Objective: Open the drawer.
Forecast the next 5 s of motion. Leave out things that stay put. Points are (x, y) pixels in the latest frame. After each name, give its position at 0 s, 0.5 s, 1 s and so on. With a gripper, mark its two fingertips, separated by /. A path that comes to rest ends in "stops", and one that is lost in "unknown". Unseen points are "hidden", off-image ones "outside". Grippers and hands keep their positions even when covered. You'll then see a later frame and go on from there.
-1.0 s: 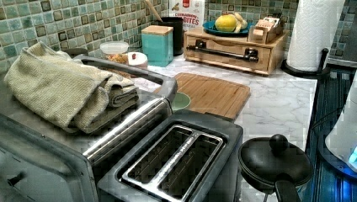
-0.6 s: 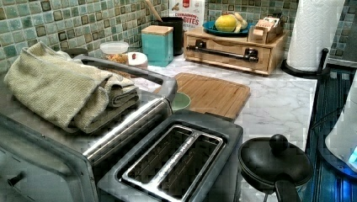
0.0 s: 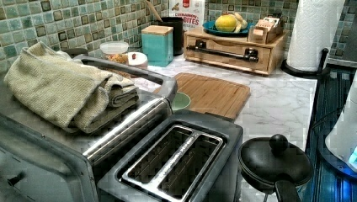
black robot gripper: outside (167, 9)/(185, 4) (183, 17)/(199, 11) (197, 27)/(211, 20) (200, 36)/(213, 27) (200, 41)/(213, 32) (200, 45)/(214, 36) (203, 56)/(216, 46) (202, 63)/(215, 53) (203, 66)/(216, 56) (203, 67)/(216, 57)

